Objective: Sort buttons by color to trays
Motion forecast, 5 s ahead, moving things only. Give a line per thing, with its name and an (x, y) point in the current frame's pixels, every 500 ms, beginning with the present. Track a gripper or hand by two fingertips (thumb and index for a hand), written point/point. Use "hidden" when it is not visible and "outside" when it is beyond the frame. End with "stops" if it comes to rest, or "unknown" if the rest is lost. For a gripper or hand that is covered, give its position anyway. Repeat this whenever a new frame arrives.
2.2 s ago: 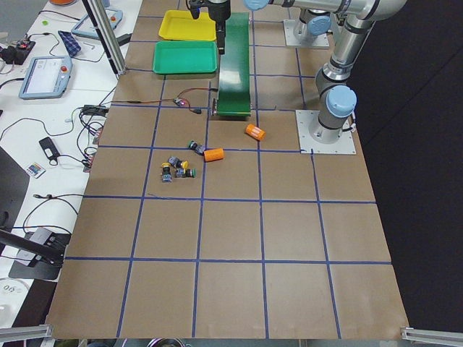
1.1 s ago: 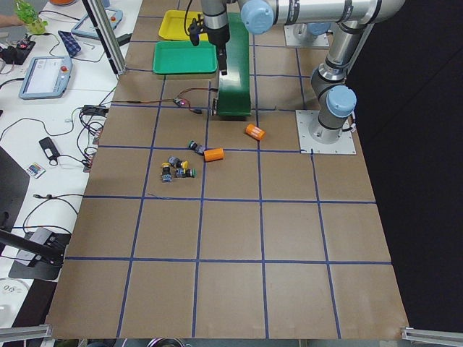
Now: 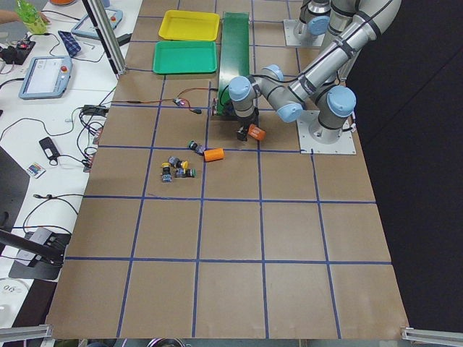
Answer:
orange cylinder with white print: (256, 132) (256, 133) (248, 128) (238, 122) (229, 116) (228, 106) (229, 96) hidden hidden hidden hidden
human hand: (24, 16)/(28, 13) (18, 5)/(23, 3) (18, 4)/(23, 2) (18, 5)/(23, 2) (19, 6)/(24, 2) (19, 6)/(24, 2) stops
robot's left gripper: (246, 140)/(255, 125) (247, 137)/(257, 123) (251, 136)/(258, 127) (247, 135)/(253, 127) (224, 121)/(232, 115) (218, 98)/(227, 94) (222, 96)/(234, 90) (221, 95)/(237, 88) (221, 107)/(235, 95) (218, 144)/(225, 127) (217, 159)/(217, 142)

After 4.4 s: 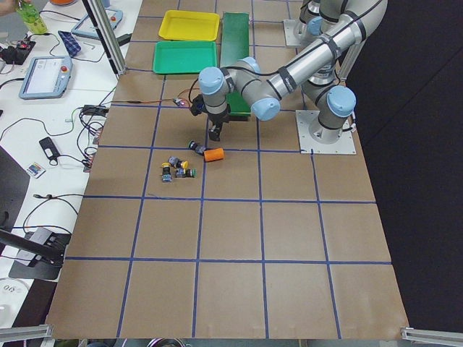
orange cylinder with white print: hidden hidden (234, 77) (234, 75) hidden hidden hidden hidden (235, 63) (235, 61) (235, 58)
plain orange cylinder: (213, 155) (213, 155) (213, 154) (215, 148) (223, 125) (230, 102) (234, 90) hidden hidden hidden (237, 82)
green drink bottle: (30, 16) (30, 16) (30, 16) (30, 12) (37, 7) (45, 3) (52, 0) (57, 1) (61, 2) stops
human hand: (19, 7)/(24, 4) (19, 9)/(24, 5) (19, 11)/(24, 8) (28, 20)/(30, 16) (34, 15)/(37, 11) (40, 10)/(44, 5) (37, 13)/(41, 8) (23, 25)/(27, 20) (10, 38)/(14, 33) (9, 39)/(13, 36) (9, 41)/(12, 38)
robot's left gripper: (219, 139)/(227, 122) (217, 158)/(218, 140) (216, 161)/(215, 147) (218, 153)/(216, 144) (226, 119)/(221, 112) (235, 94)/(228, 89) (244, 93)/(237, 90) (238, 100)/(226, 91) (220, 133)/(214, 118) (201, 153)/(204, 136) (200, 157)/(206, 141)

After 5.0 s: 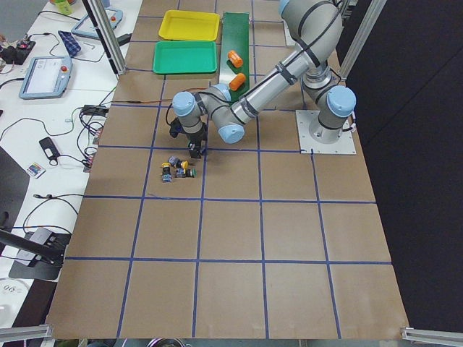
orange cylinder with white print: (235, 59) (235, 57) (235, 54) hidden hidden hidden hidden (235, 45) (235, 43) stops
plain orange cylinder: (237, 82) hidden hidden hidden (236, 70) (235, 68) (235, 66) (234, 64) (234, 62) stops
green push button: (197, 147) (199, 140) (200, 132) (209, 119) (225, 102) hidden hidden hidden hidden (229, 88) (230, 86)
robot's left gripper: (200, 157)/(205, 141) (202, 157)/(207, 146) (201, 144)/(205, 138) (217, 126)/(219, 119) (232, 108)/(232, 101) (236, 103)/(235, 94) (220, 115)/(218, 100) (182, 144)/(181, 126) (165, 165)/(165, 147) (165, 174)/(166, 156) (166, 176)/(166, 158)

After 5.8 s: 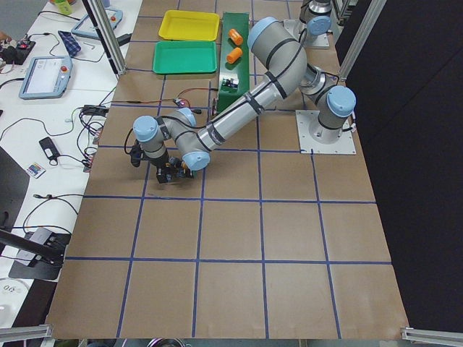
orange cylinder with white print: (235, 37) (235, 35) (235, 33) hidden hidden hidden hidden (236, 24) (236, 23) stops
plain orange cylinder: (234, 56) (234, 54) (234, 52) (234, 50) (235, 48) (235, 46) (235, 46) hidden (236, 41) (236, 39) (236, 37)
green push button: (230, 83) (230, 81) (230, 78) (230, 76) (230, 74) (231, 72) (231, 70) (231, 68) (231, 66) (231, 64) (231, 62)
yellow push button: (166, 172) (166, 168) (166, 164) (177, 149) (199, 123) (220, 97) (234, 86) (239, 90) hidden hidden (239, 82)
robot's left gripper: (166, 181)/(167, 163) (169, 181)/(170, 165) (166, 179)/(168, 164) (176, 143)/(176, 128) (205, 94)/(205, 82) (228, 89)/(227, 78) (231, 92)/(229, 80) (215, 102)/(213, 86) (188, 136)/(188, 119) (173, 160)/(176, 142) (175, 166)/(179, 150)

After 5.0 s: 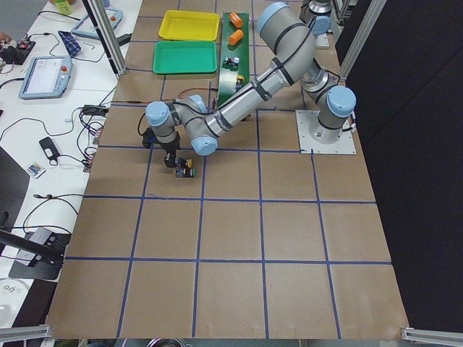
orange cylinder with white print: (236, 20) (236, 19) (236, 17) (236, 15) (236, 13) (236, 12) (236, 10) (236, 8) (236, 7) (231, 6) (225, 4)
plain orange cylinder: (236, 38) (236, 35) (236, 33) (236, 31) (236, 29) (236, 28) (236, 27) (236, 25) (236, 23) stops
green push button: (231, 62) (231, 60) hidden hidden hidden hidden (231, 50) (231, 48) (231, 46) hidden hidden
yellow push button: (239, 82) (239, 80) hidden hidden hidden hidden (239, 70) (239, 68) (239, 66) hidden hidden
yellow push button: (182, 163) (185, 153) (197, 137) (213, 116) (230, 95) (233, 90) (233, 88) (233, 86) (233, 84) hidden hidden
green push button: (186, 173) (186, 173) (186, 173) (186, 173) (186, 173) (186, 173) (186, 173) (186, 173) (186, 173) (192, 150) (201, 119)
robot's left gripper: (175, 166)/(179, 150) (180, 161)/(182, 153) (193, 126)/(193, 118) (222, 99)/(221, 93) (230, 96)/(228, 88) (215, 110)/(212, 94) (187, 161)/(187, 143) (174, 179)/(177, 160) (185, 179)/(187, 163) (186, 165)/(187, 159) (196, 123)/(196, 118)

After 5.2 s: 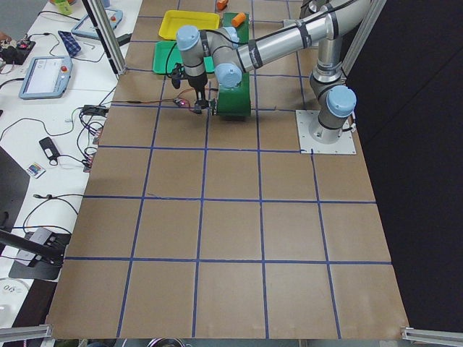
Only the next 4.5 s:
green push button: hidden hidden hidden hidden hidden hidden (225, 31) (211, 33) (197, 35) (190, 35)
yellow push button: hidden hidden hidden (234, 70) (234, 68) (234, 66) (234, 63) (234, 61) stops
green push button: (205, 105) (212, 102) (220, 99) (228, 96) (228, 93) (228, 90) (228, 87) (228, 84) (228, 81) (228, 79)
robot's left gripper: (206, 105)/(206, 100) (224, 93)/(224, 88) (227, 99)/(226, 92) (216, 83)/(214, 70) (216, 63)/(214, 49) (221, 60)/(219, 46) (221, 57)/(219, 43) stops
robot's right gripper: (217, 0)/outside (219, 17)/(220, 7) (213, 29)/(215, 19) (215, 31)/(216, 21) (229, 33)/(230, 23) (235, 38)/(235, 28) (234, 37)/(234, 32) (224, 33)/(224, 29) (198, 36)/(198, 31) (193, 43)/(193, 36)

